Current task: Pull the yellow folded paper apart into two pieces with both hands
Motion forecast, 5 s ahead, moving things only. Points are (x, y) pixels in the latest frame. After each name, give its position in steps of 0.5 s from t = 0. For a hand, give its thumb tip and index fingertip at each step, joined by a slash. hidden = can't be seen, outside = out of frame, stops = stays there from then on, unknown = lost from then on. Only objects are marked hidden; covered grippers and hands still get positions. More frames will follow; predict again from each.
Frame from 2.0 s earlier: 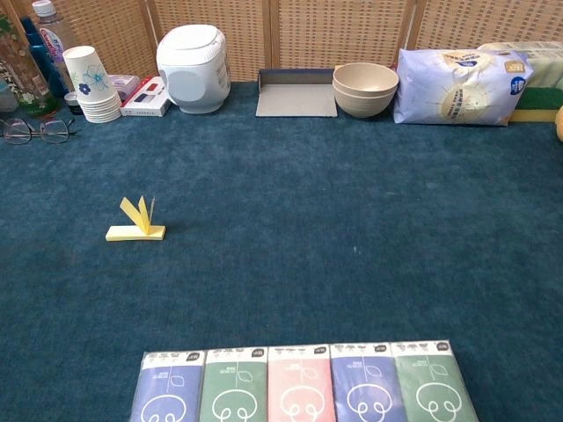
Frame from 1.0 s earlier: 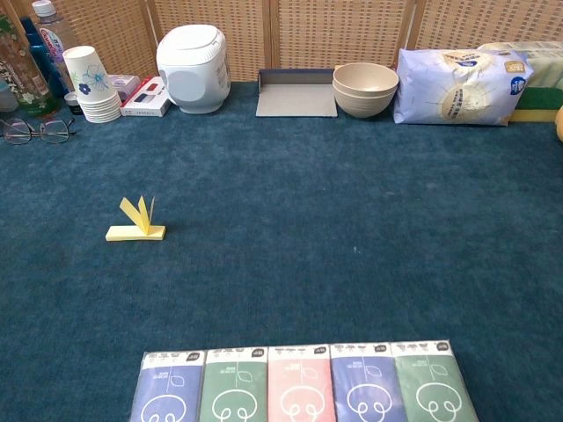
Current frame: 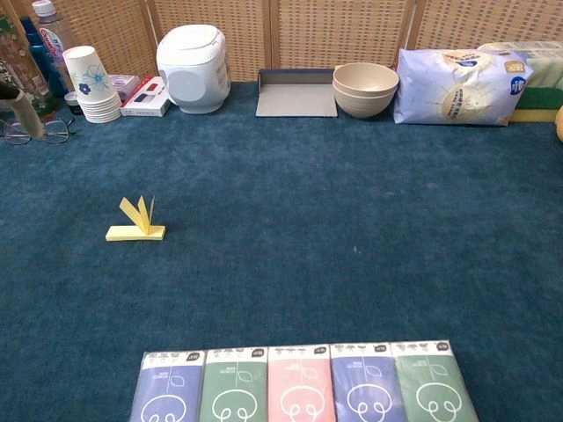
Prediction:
yellow sticky note pad: (135, 233) (135, 233) (135, 233) (135, 233) (135, 233) (135, 233) (133, 215) (137, 157) (176, 136) (213, 129) (237, 119)
folded yellow paper strips: (141, 216) (141, 216) (141, 216) (141, 216) (141, 216) (140, 216) (136, 199) (138, 139) (175, 118) (212, 111) (239, 99)
left robot hand: (0, 171)/(39, 136) (70, 200)/(95, 171) (104, 222)/(119, 203) (120, 233)/(133, 214) (121, 237)/(132, 222) (118, 240)/(125, 226) (115, 222)/(121, 207) (117, 160)/(130, 141) (155, 135)/(173, 116) (191, 126)/(213, 107) (216, 116)/(238, 97)
right robot hand: outside outside outside outside outside outside outside outside (441, 164)/(416, 98) (407, 151)/(384, 89) (362, 122)/(334, 76)

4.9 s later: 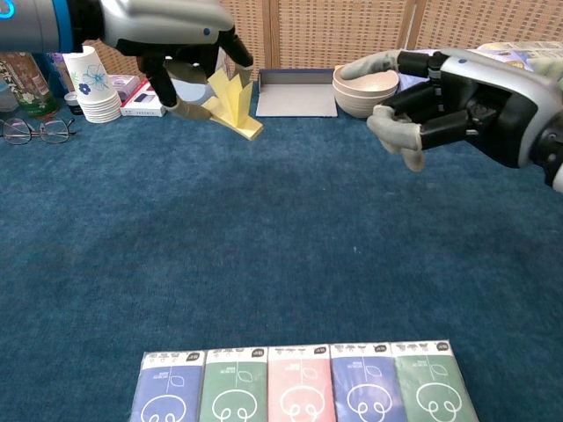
yellow sticky note pad: (232, 119) (258, 122) (262, 129) (260, 131) (260, 136) (262, 141) (263, 145) (262, 148) (262, 151) (260, 152) (246, 159)
folded yellow paper strips: (234, 98) (260, 102) (265, 108) (263, 113) (266, 122) (270, 130) (273, 136) (276, 142) (280, 143) (283, 141) (299, 150)
left robot hand: (211, 115)/(232, 97) (235, 119)/(259, 99) (239, 125)/(262, 106) (237, 128)/(259, 108) (238, 132)/(257, 113) (240, 137)/(257, 121) (241, 141)/(258, 128) (240, 143)/(258, 133) (240, 146)/(260, 137) (239, 149)/(258, 139) (225, 155)/(243, 146)
right robot hand: (369, 121)/(340, 75) (336, 123)/(309, 83) (311, 133)/(282, 91) (303, 140)/(274, 101) (294, 145)/(270, 107) (294, 147)/(267, 115) (292, 146)/(266, 124) (290, 142)/(270, 132) (288, 139)/(276, 136) (290, 138)/(283, 138) (297, 136)/(290, 134)

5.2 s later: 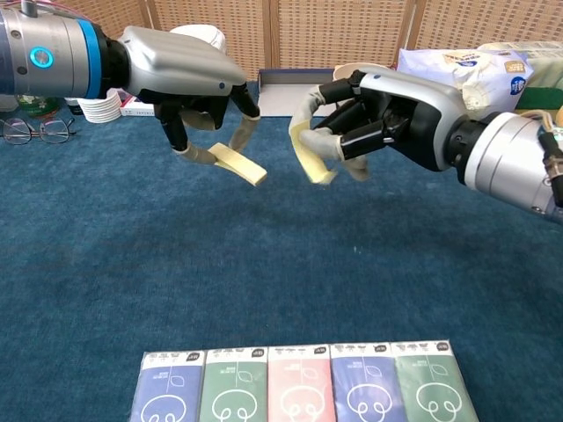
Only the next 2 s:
yellow sticky note pad: (238, 164) (211, 153) (217, 169) (214, 200) (214, 200)
folded yellow paper strips: (309, 156) (329, 156) (295, 214) stops
left robot hand: (216, 159)/(234, 150) (192, 150)/(208, 142) (197, 140)/(229, 115) (133, 120)/(185, 64) (45, 103)/(89, 37)
right robot hand: (300, 135)/(293, 132) (342, 134)/(325, 127) (396, 121)/(372, 73) (444, 111)/(418, 58) (476, 112)/(447, 57)

